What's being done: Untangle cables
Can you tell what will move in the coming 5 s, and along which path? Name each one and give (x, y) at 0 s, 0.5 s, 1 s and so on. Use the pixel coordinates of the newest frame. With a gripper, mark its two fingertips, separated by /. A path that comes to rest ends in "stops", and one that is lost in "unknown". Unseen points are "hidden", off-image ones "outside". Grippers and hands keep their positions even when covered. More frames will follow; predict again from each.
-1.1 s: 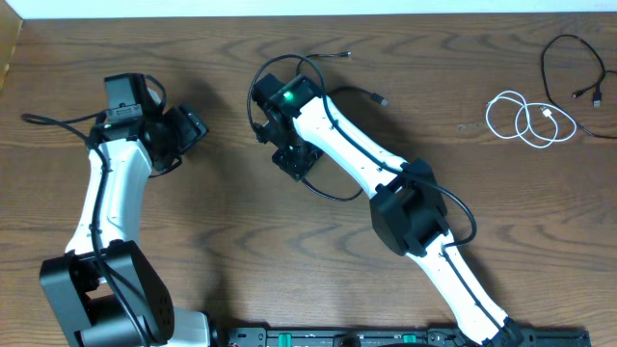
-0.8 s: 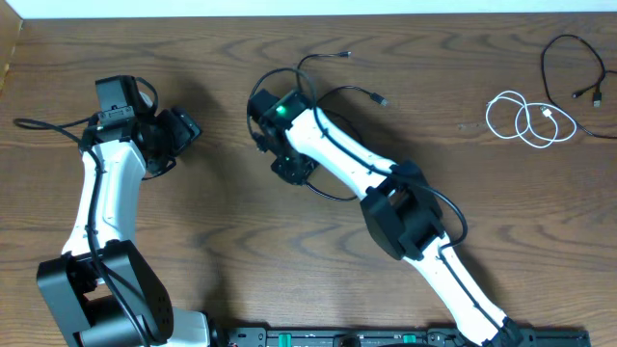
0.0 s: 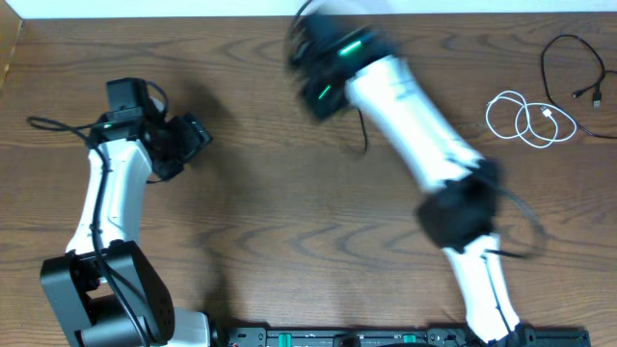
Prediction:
black USB cable: (349, 85) hidden hidden (563, 127) (565, 121) (566, 115) stops
robot's left gripper: (184, 160)/(210, 136) (243, 145)/(274, 130) (261, 142)/(293, 131) (263, 141)/(296, 129) (268, 138)/(301, 127) stops
robot's right gripper: (320, 103)/(320, 103) outside outside outside outside (521, 27)/(558, 38) (434, 73)/(490, 61) (433, 73)/(492, 58) (435, 50)/(496, 29) (471, 65)/(545, 40) (469, 151)/(536, 138)

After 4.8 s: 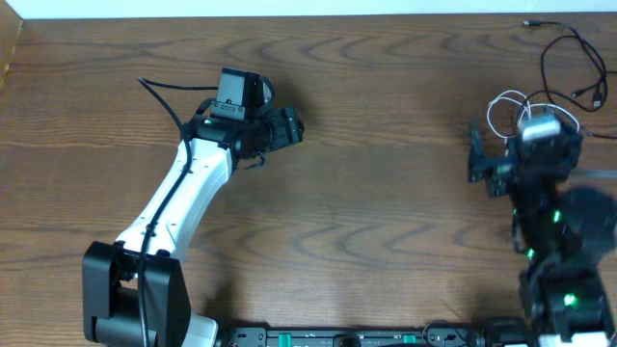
robot's left gripper: (269, 138)/(302, 127) (269, 138)/(302, 128) (269, 138)/(302, 127) (269, 138)/(302, 127) (269, 138)/(302, 127) (263, 157)/(296, 146) (228, 137)/(267, 134) (193, 179)/(234, 178) (193, 193)/(241, 198) (188, 194)/(238, 199) (188, 194)/(238, 199)
robot's right gripper: (471, 126)/(539, 111) (472, 173)/(539, 164) (455, 190)/(515, 179) (443, 202)/(497, 187) stops

